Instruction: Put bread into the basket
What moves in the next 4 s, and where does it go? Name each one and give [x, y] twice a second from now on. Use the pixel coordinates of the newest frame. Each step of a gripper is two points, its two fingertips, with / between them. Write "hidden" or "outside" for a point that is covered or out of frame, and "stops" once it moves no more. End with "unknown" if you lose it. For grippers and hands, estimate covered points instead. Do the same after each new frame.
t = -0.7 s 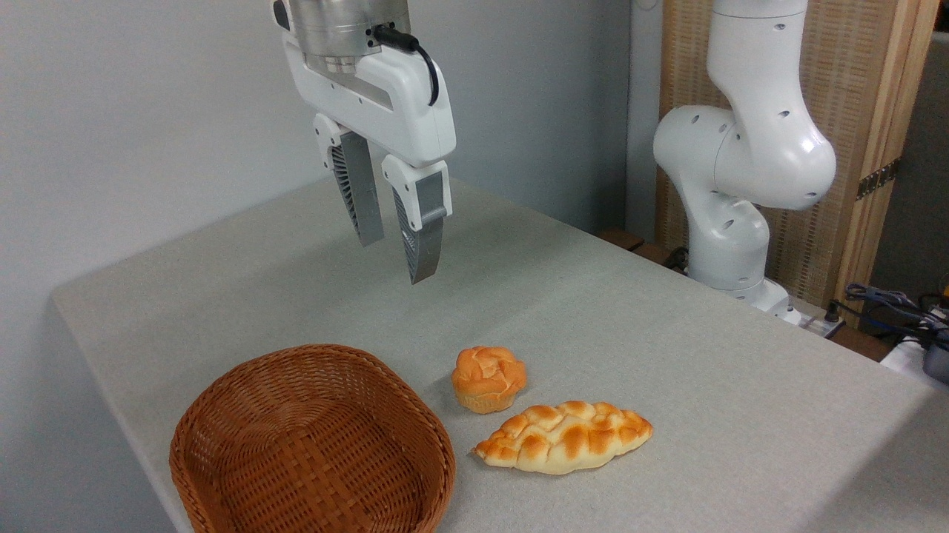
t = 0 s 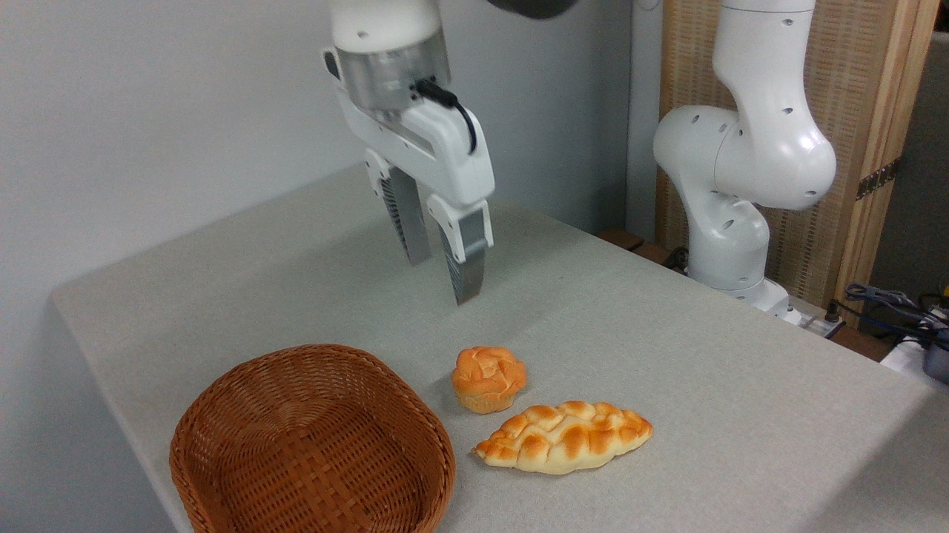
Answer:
round orange muffin bread: [488, 379] [489, 380] [490, 380] [473, 362] [409, 343] [332, 394] [313, 397] [317, 405] [328, 424]
robot gripper: [418, 262]/[467, 301] [440, 304]/[478, 335] [463, 346]/[489, 369] [458, 351]/[476, 369] [394, 330]/[411, 346] [319, 381]/[335, 399] [297, 382]/[321, 405] [318, 340]/[355, 367] [362, 276]/[414, 308]

